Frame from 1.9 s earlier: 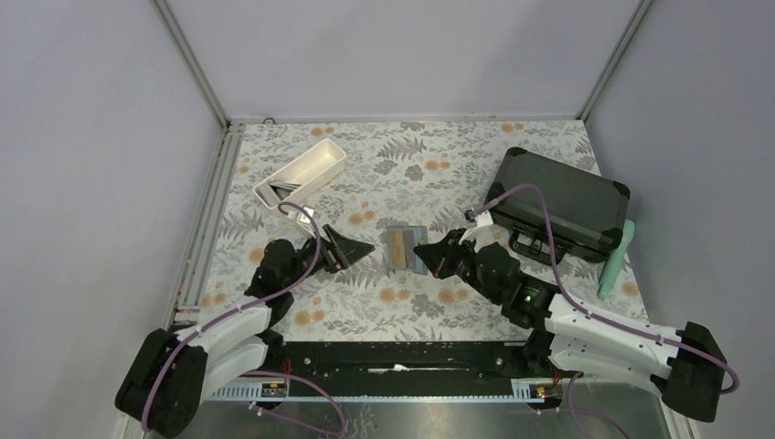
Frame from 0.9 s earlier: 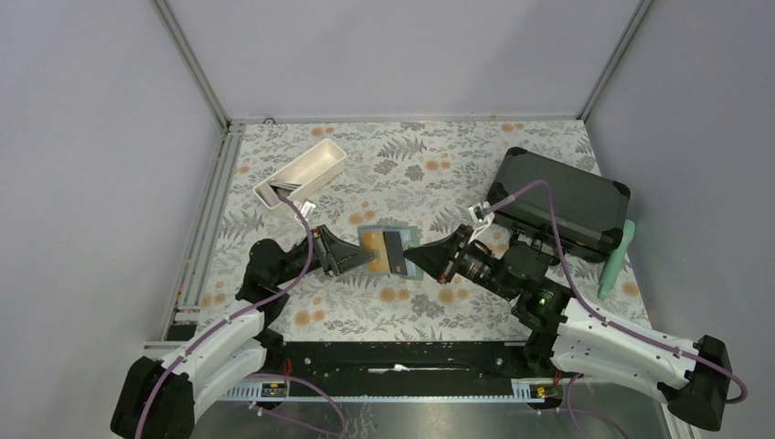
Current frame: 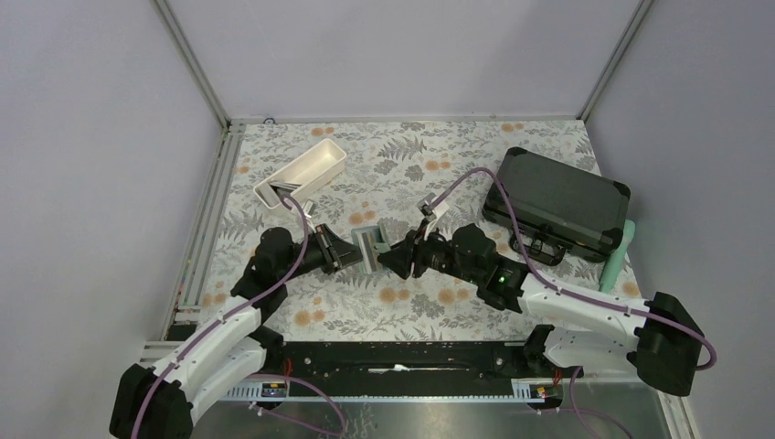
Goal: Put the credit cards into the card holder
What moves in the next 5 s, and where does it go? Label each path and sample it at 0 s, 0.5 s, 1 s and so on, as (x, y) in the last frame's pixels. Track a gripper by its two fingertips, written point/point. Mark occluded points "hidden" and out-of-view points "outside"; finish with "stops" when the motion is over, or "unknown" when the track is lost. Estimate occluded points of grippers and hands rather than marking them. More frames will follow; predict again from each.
green card holder: (371, 249) (369, 248) (368, 247) (371, 240) (385, 222) (392, 211) (386, 219) (383, 222) (381, 225) (379, 224) (378, 231)
robot's left gripper: (368, 252)/(369, 252) (369, 254)/(371, 253) (368, 259)/(369, 258) (362, 257)/(366, 250) (346, 232)/(357, 226) (356, 210)/(355, 219) (369, 223)/(365, 235) (370, 227)/(368, 229) (370, 227)/(370, 228) (371, 224)/(372, 225) (371, 231)/(372, 232)
robot's right gripper: (378, 257)/(386, 250) (364, 282)/(377, 261) (364, 285)/(376, 261) (372, 257)/(373, 257) (408, 210)/(411, 209) (394, 226)/(395, 225) (390, 235)/(390, 233) (386, 244)/(386, 234) (388, 245)/(397, 231) (379, 240)/(390, 231) (384, 242)/(396, 235)

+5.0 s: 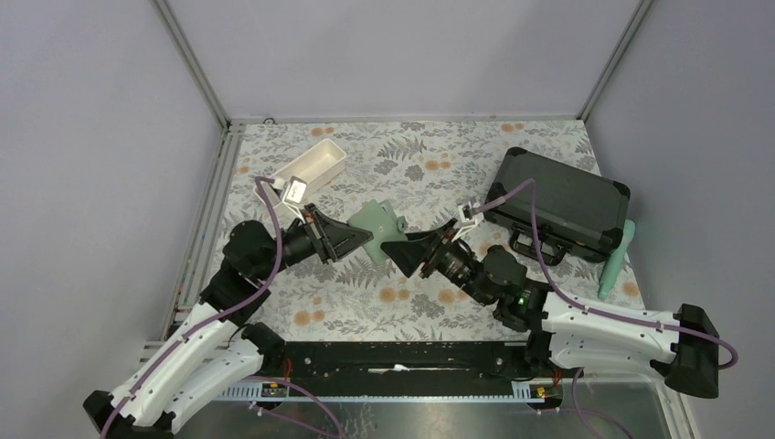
green card holder: (378, 232) (378, 230) (383, 234) (385, 238) (379, 239) (379, 240) (379, 243) stops
robot's right gripper: (382, 243)/(395, 235) (391, 236)/(392, 235) (396, 241)/(396, 241) (397, 248)/(397, 247) (390, 247)/(391, 246) (386, 253)/(390, 243) (398, 242)/(409, 221) (398, 231)/(403, 221) (394, 236)/(395, 230) (393, 238)/(394, 232) (392, 242)/(395, 236)

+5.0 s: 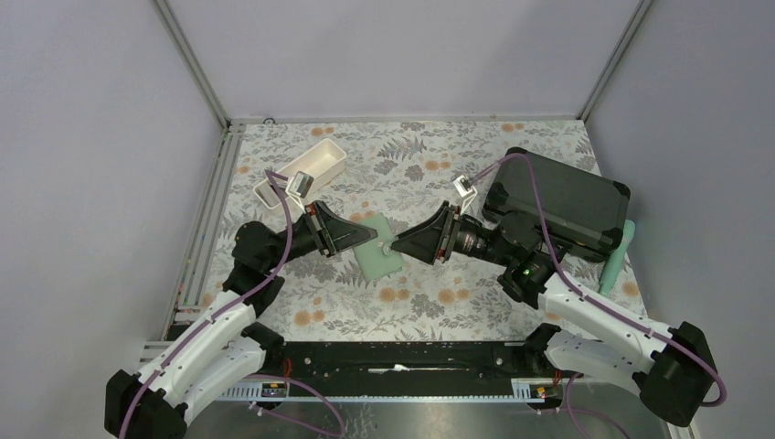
robot's right gripper: (392, 243)/(395, 236) (392, 247)/(393, 240) (392, 248)/(394, 243) (389, 248)/(391, 244) (387, 248)/(389, 245) (386, 247)/(388, 245) (383, 247)/(385, 246) stops

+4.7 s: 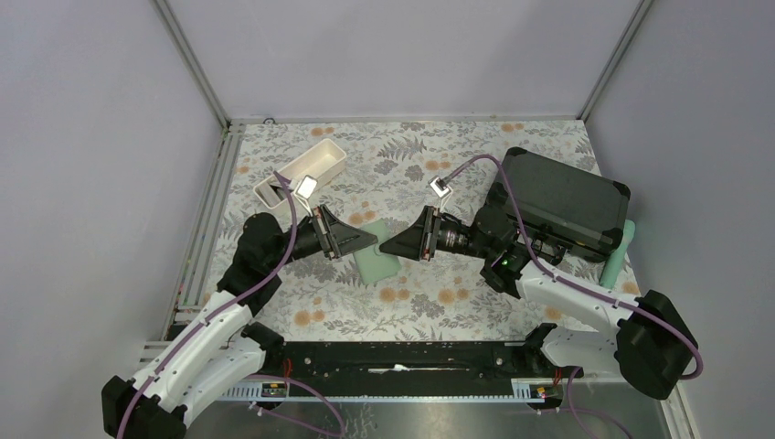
green card holder: (377, 251) (377, 251) (377, 251) (377, 251) (396, 251) (423, 250) (429, 249) (426, 246) stops
robot's left gripper: (375, 237)/(377, 236) (376, 236)/(377, 236) (376, 236)/(378, 236) (376, 236)/(377, 235) (372, 237)/(382, 235) (322, 219)/(346, 214) (284, 218)/(314, 210) (280, 221)/(311, 214) (255, 218)/(290, 208) (228, 227)/(265, 212) (231, 230)/(268, 215)
robot's right gripper: (380, 246)/(382, 244) (380, 246)/(381, 244) (380, 245)/(381, 244) (379, 245)/(381, 243) (385, 245)/(388, 243) (424, 243)/(429, 243) (425, 238)/(429, 239) (425, 238)/(446, 239) (448, 221)/(478, 223) (494, 202)/(530, 205) (495, 210)/(531, 213)

